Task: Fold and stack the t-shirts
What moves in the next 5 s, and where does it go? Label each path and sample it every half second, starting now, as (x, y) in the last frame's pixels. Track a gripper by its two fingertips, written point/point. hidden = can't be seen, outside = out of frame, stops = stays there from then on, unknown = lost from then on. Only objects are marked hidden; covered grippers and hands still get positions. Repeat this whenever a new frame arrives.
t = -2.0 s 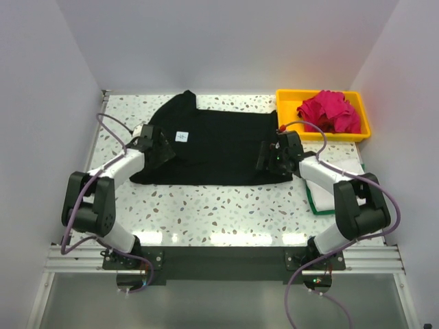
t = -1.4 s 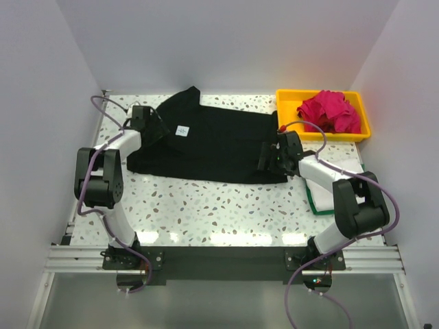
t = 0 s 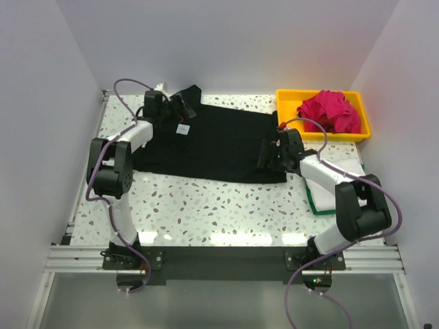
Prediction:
black t-shirt: (208, 142) (208, 142) (207, 143) (205, 144) (204, 145) (204, 145) (201, 154) (199, 170) (199, 176) stops
robot's left gripper: (178, 121)/(194, 113) (154, 145)/(173, 136) (152, 160)/(169, 149) (147, 167)/(165, 154) (142, 173)/(160, 160) (146, 171)/(164, 159) (141, 184)/(157, 168) (138, 207)/(152, 187) (126, 166)/(142, 147) (146, 100)/(165, 94) (166, 110)/(185, 110)
robot's right gripper: (257, 164)/(278, 167) (254, 158)/(274, 162) (253, 160)/(273, 163) (248, 156)/(268, 160) (249, 144)/(270, 148) (242, 166)/(263, 168) (248, 181)/(268, 185) (251, 195)/(270, 200) (250, 159)/(272, 162) (249, 146)/(271, 148) (252, 148)/(274, 151)

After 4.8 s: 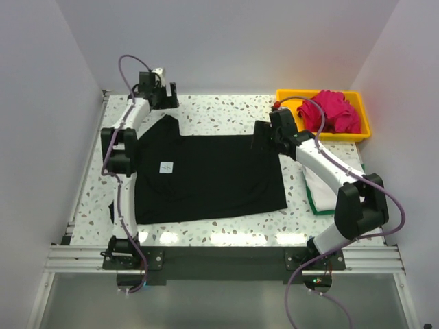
black t-shirt: (199, 176) (199, 176) (199, 176) (199, 176) (199, 176) (199, 177) (199, 179) (199, 181) (200, 187) (201, 191) (201, 192)
robot's left gripper: (160, 105)/(179, 104) (166, 113)/(179, 113) (166, 117)/(167, 117) (159, 115)/(160, 115) (155, 123)/(155, 123) (151, 133)/(152, 133) (151, 135)/(152, 135) (150, 137)/(151, 137) (148, 163)/(149, 163) (144, 180)/(145, 179) (144, 194)/(144, 194)
robot's right gripper: (252, 146)/(274, 149) (252, 148)/(274, 151) (251, 144)/(273, 147) (249, 128)/(270, 131) (253, 129)/(268, 131) (256, 131)/(270, 133) (263, 134)/(266, 134) (267, 136)/(267, 137) (270, 144)/(270, 144) (271, 151)/(271, 151) (275, 157)/(275, 157)

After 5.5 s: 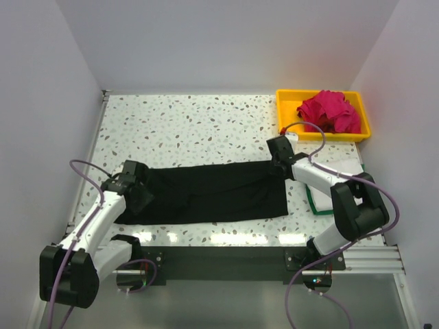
black t-shirt: (201, 193) (201, 193) (201, 193) (204, 179) (211, 163) (215, 159) (216, 159) (216, 159) (216, 159) (216, 160) (216, 164)
robot's left gripper: (142, 209)/(150, 202) (135, 199)/(154, 181) (149, 192)/(168, 178) (155, 156)/(173, 144) (201, 111)/(214, 101) (216, 109)/(229, 101) (189, 103)/(208, 96) (172, 205)/(191, 198) (183, 212)/(195, 208) (191, 211)/(192, 210) (188, 219)/(188, 219)
robot's right gripper: (275, 169)/(279, 170) (273, 165)/(296, 171) (250, 167)/(271, 169) (251, 182)/(272, 186) (222, 218)/(241, 216) (211, 224)/(230, 218) (218, 198)/(229, 193) (233, 206)/(247, 201) (244, 219)/(256, 218) (242, 221)/(246, 221) (244, 226)/(244, 226)

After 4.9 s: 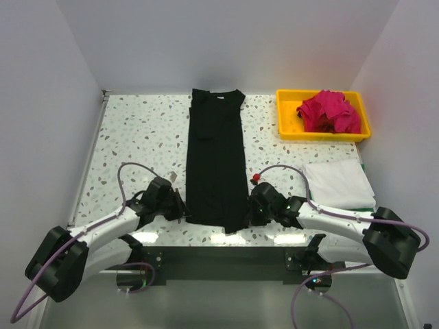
black t-shirt: (217, 162) (215, 169) (215, 160) (215, 148) (215, 142) (214, 140) stops
robot's left gripper: (190, 214)/(191, 214) (189, 224)/(189, 223) (194, 207)/(195, 207) (192, 174)/(192, 174) (192, 152)/(193, 152) (192, 147)/(192, 146) (190, 145)/(190, 144) (175, 153)/(193, 144) (177, 171)/(189, 165) (183, 175)/(184, 175) (183, 175)/(184, 175)
robot's right gripper: (244, 223)/(244, 223) (243, 233)/(243, 233) (237, 214)/(238, 214) (235, 174)/(235, 174) (235, 152)/(235, 152) (235, 146)/(235, 146) (232, 141)/(232, 141) (222, 142)/(241, 142) (230, 162)/(249, 164) (229, 171)/(247, 176) (234, 174)/(240, 177)

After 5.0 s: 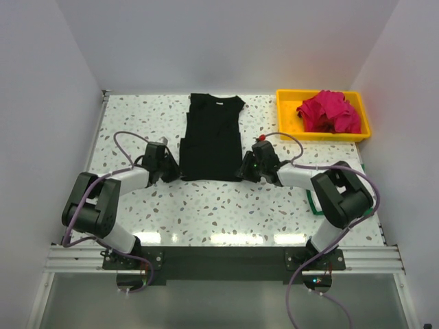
black t-shirt: (213, 138) (213, 154) (215, 165) (218, 160) (219, 152) (220, 147) (218, 142) (218, 141) (219, 141) (222, 140) (224, 158)
robot's left gripper: (183, 175)/(184, 175) (181, 186)/(182, 185) (181, 207)/(182, 207) (184, 180)/(185, 179) (188, 146)/(189, 145) (192, 128)/(193, 127) (191, 122)/(195, 120) (186, 119)/(203, 111) (196, 120)/(212, 113) (200, 122)/(215, 115) (193, 146)/(209, 139)
robot's right gripper: (235, 174)/(240, 177) (238, 185)/(239, 185) (244, 208)/(244, 208) (247, 185)/(247, 185) (249, 150)/(249, 150) (246, 128)/(246, 128) (241, 122)/(242, 122) (234, 115)/(251, 121) (215, 122)/(230, 128) (225, 116)/(240, 123) (227, 137)/(243, 143)

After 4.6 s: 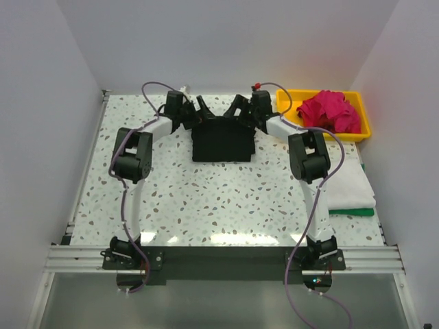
black t-shirt: (223, 139) (224, 162) (222, 173) (222, 173) (220, 172) (215, 169) (237, 173) (274, 180) (301, 183) (319, 178) (326, 177)
robot's left gripper: (200, 124)/(214, 118) (191, 155)/(207, 148) (175, 147)/(194, 140) (152, 169)/(174, 160) (155, 176)/(176, 168) (156, 177)/(177, 169) (154, 177)/(175, 169) (154, 180)/(175, 172) stops
robot's right gripper: (225, 117)/(240, 123) (228, 146)/(245, 152) (238, 149)/(260, 151) (241, 184)/(262, 190) (231, 181)/(250, 188) (232, 176)/(239, 179) (257, 179)/(260, 179) (292, 167)/(295, 166) (318, 165)/(321, 163) (329, 154)/(332, 153) (343, 155)/(345, 153)

